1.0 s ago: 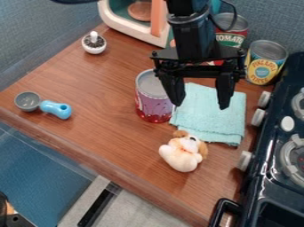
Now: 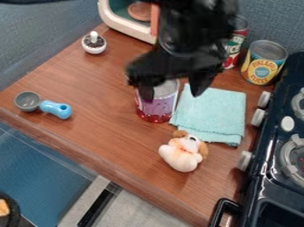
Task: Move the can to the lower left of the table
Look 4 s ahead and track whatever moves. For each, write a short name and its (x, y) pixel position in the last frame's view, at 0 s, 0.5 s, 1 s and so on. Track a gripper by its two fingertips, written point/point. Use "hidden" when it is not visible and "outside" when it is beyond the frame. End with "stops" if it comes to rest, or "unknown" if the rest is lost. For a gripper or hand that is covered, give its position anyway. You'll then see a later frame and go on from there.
purple and red can: (156, 96) (156, 96) (156, 96) (151, 93) (128, 87) (96, 78) (61, 70) (53, 66) (48, 64)
black robot gripper: (149, 102)/(195, 97) (163, 122)/(198, 105) (169, 125)/(198, 106) (161, 114)/(188, 96) (135, 101)/(161, 83) (104, 92)/(129, 73) (70, 81)/(93, 62) (65, 73)/(87, 53) (62, 68)/(83, 47)

